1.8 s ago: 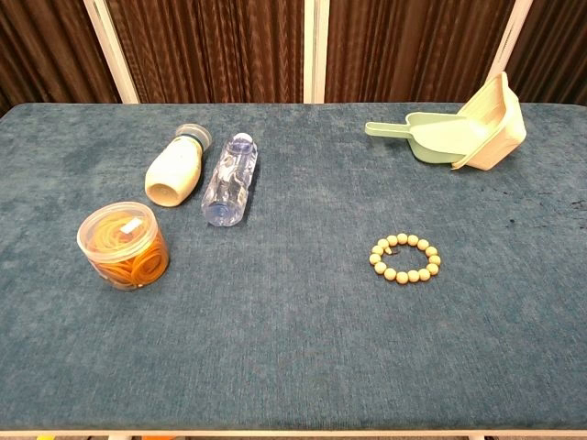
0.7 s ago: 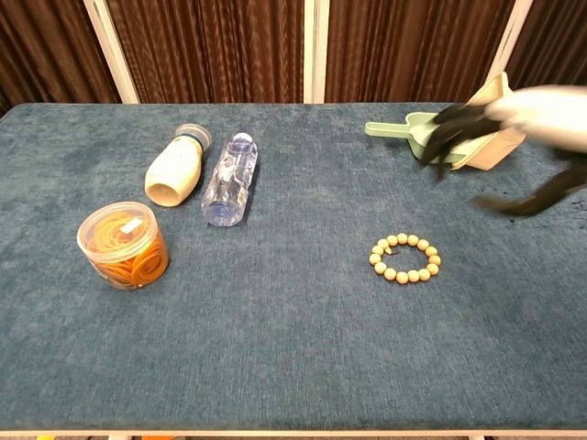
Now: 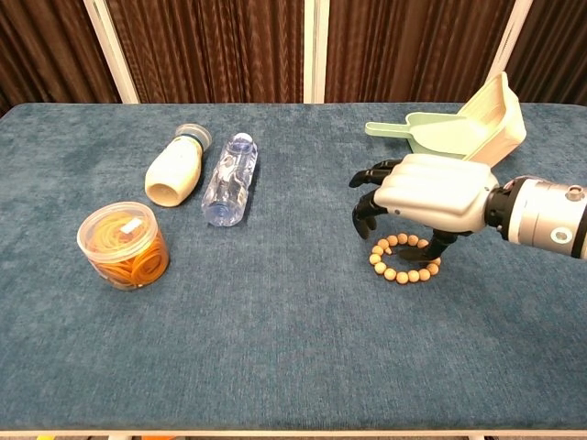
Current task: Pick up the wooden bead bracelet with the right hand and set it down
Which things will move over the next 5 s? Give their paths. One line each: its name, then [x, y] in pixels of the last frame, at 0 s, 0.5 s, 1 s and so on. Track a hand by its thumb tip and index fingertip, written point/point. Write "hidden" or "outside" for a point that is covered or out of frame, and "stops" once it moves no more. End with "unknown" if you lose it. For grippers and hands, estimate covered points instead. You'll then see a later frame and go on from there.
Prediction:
wooden bead bracelet: [405, 258] [406, 259] [405, 259] [417, 226] [471, 156] [472, 147] [431, 133] [405, 131] [407, 137] [410, 126] [412, 123]
five-fingered robot hand: [399, 254]/[365, 237] [392, 258]/[377, 247] [382, 259]/[368, 255] [409, 220]/[396, 213] [468, 139]/[459, 131] [469, 128]/[473, 140] [478, 59]/[436, 120] [472, 33]/[425, 114] [437, 69]/[438, 123] [437, 71]/[441, 112] [433, 76]/[433, 106]

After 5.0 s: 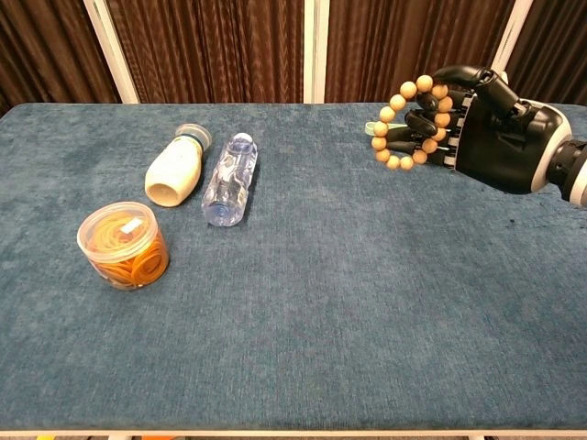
wooden bead bracelet: [412, 123] [393, 104] [405, 104] [419, 100] [427, 97] [427, 103] [429, 106] [430, 105] [433, 101] [427, 101] [422, 96]
five-fingered robot hand: [433, 76]/[433, 106] [435, 84]/[413, 87] [465, 34]/[405, 84] [471, 20]/[418, 82] [455, 42]/[442, 85] [460, 48]/[446, 96] [453, 56]/[453, 103] [449, 60]/[457, 104] [453, 62]/[458, 101] [452, 67]/[440, 95] [456, 80]/[433, 89]

